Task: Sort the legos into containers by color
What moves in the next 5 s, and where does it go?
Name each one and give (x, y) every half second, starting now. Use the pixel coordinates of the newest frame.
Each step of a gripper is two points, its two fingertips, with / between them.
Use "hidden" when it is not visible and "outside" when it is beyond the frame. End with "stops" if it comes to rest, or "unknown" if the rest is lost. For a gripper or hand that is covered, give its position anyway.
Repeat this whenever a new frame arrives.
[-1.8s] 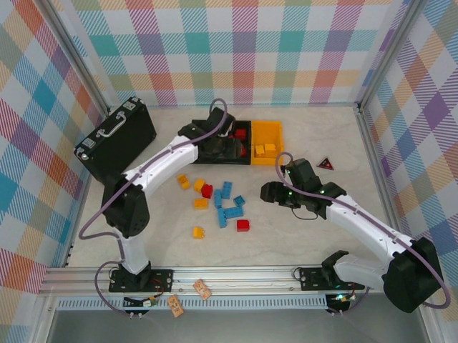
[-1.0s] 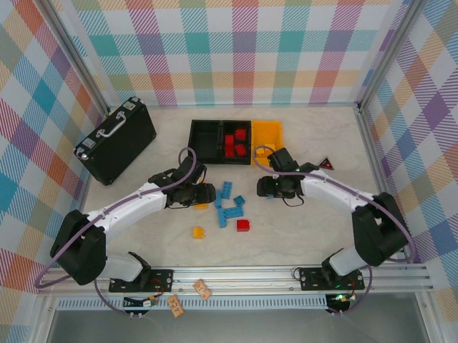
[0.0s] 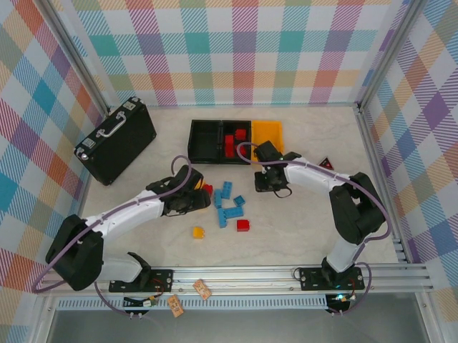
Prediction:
robot's left gripper: (192, 204)/(205, 200) (182, 211)/(196, 206) (179, 214)/(193, 209) (177, 214)/(190, 209) (176, 215)/(190, 209) (177, 209)/(191, 203) (171, 193)/(185, 186) (175, 185)/(188, 179) (178, 183)/(184, 180) (208, 165)/(215, 163) (243, 157)/(250, 156)
robot's right gripper: (260, 188)/(267, 187) (224, 161)/(231, 160) (204, 148)/(210, 147) (200, 147)/(207, 147) (199, 149)/(209, 149) (210, 158)/(221, 156) (233, 189)/(245, 188) (243, 200)/(255, 200) (243, 198)/(255, 198) (258, 187)/(270, 189) (278, 184)/(291, 189)

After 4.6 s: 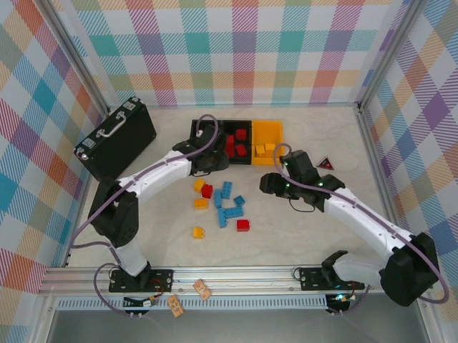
robot's left gripper: (215, 163)/(222, 162) (249, 154)/(256, 153) (264, 142)/(271, 142) (267, 143)/(276, 143) (263, 149)/(275, 149) (237, 164)/(250, 164) (211, 199)/(224, 198) (212, 201)/(222, 201) (213, 200)/(218, 200) (210, 185)/(214, 185) (204, 154)/(208, 154)
robot's right gripper: (263, 184)/(276, 187) (280, 186)/(292, 190) (282, 192)/(295, 197) (284, 194)/(296, 199) (282, 194)/(296, 199) (272, 196)/(285, 199) (255, 203)/(269, 205) (252, 203)/(265, 204) (253, 203)/(266, 204) (250, 200)/(263, 202) (247, 195)/(260, 196)

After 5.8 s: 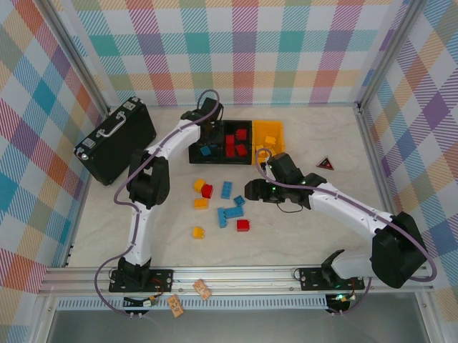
long blue lego brick: (226, 190) (226, 190) (226, 190) (226, 190) (226, 190) (226, 190) (225, 187) (220, 171) (215, 155) (211, 141) (208, 141)
robot's left gripper: (208, 141)/(213, 140) (205, 144)/(214, 142) (202, 162)/(214, 161) (200, 194)/(211, 193) (212, 195)/(224, 194) (220, 187)/(232, 187) (223, 187)/(229, 188) (218, 174)/(225, 174) (204, 139)/(210, 139) (207, 137)/(213, 137) (201, 139)/(211, 139)
robot's right gripper: (246, 193)/(260, 195) (247, 193)/(260, 195) (249, 196)/(262, 197) (246, 203)/(259, 203) (246, 203)/(260, 203) (250, 205)/(264, 205) (250, 205)/(264, 205) (247, 198)/(260, 199) (241, 192)/(254, 193) (235, 184)/(249, 184) (234, 183)/(248, 184)

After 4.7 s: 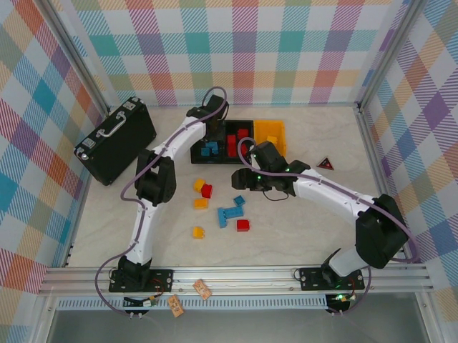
long blue lego brick: (222, 218) (222, 218) (222, 218) (222, 218) (222, 218) (222, 218) (218, 218) (213, 213) hidden hidden hidden
robot's left gripper: (205, 136)/(211, 136) (200, 139)/(212, 139) (200, 142)/(213, 142) (188, 191)/(201, 188) (200, 207)/(213, 205) (211, 217)/(225, 217) (213, 219)/(222, 218) (212, 216)/(216, 216) (201, 190)/(206, 190) (200, 155)/(204, 155) (208, 134)/(212, 134)
robot's right gripper: (234, 183)/(248, 183) (235, 184)/(248, 185) (239, 189)/(252, 189) (241, 201)/(255, 201) (242, 205)/(255, 205) (251, 214)/(265, 214) (251, 214)/(265, 214) (246, 212)/(259, 213) (241, 206)/(254, 207) (236, 188)/(248, 189) (238, 191)/(251, 192)

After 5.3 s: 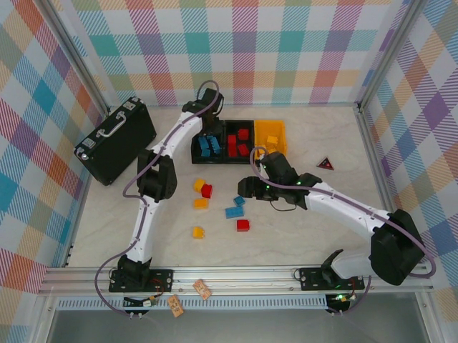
red lego brick: (243, 225) (243, 225) (243, 225) (243, 225) (244, 225) (244, 225) hidden hidden (243, 138) (243, 138) (244, 142)
robot's left gripper: (205, 131)/(211, 131) (204, 137)/(212, 137) (198, 156)/(209, 155) (190, 193)/(202, 191) (186, 212)/(197, 209) (188, 212)/(200, 208) (199, 204)/(210, 200) (207, 205)/(218, 203) stops
robot's right gripper: (240, 190)/(252, 192) (240, 191)/(253, 193) (244, 194)/(258, 195) (246, 207)/(261, 207) (234, 224)/(251, 222) (241, 222)/(251, 220) (247, 177)/(257, 177) (242, 143)/(252, 144) (238, 135)/(247, 134) stops

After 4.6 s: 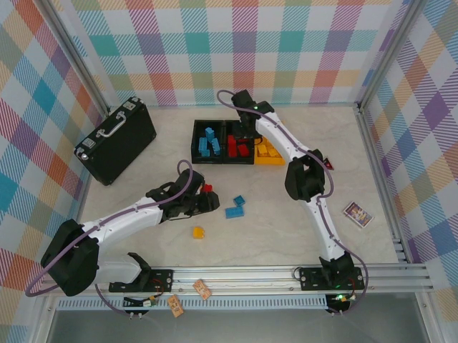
robot's left gripper: (205, 206)/(216, 203) (202, 206)/(213, 203) (193, 203)/(207, 200) (191, 203)/(207, 202) (193, 204)/(207, 203) (196, 202)/(206, 201) (218, 179)/(229, 179) (246, 157)/(257, 157) (267, 144)/(277, 144) (270, 146)/(281, 146) (270, 146)/(284, 146)
robot's right gripper: (239, 136)/(250, 135) (237, 138)/(249, 137) (241, 146)/(254, 145) (252, 190)/(266, 191) (253, 197)/(267, 199) (254, 196)/(267, 198) (275, 186)/(289, 191) (287, 187)/(300, 194) (289, 190)/(302, 197) (290, 192)/(302, 199) (289, 194)/(301, 201)

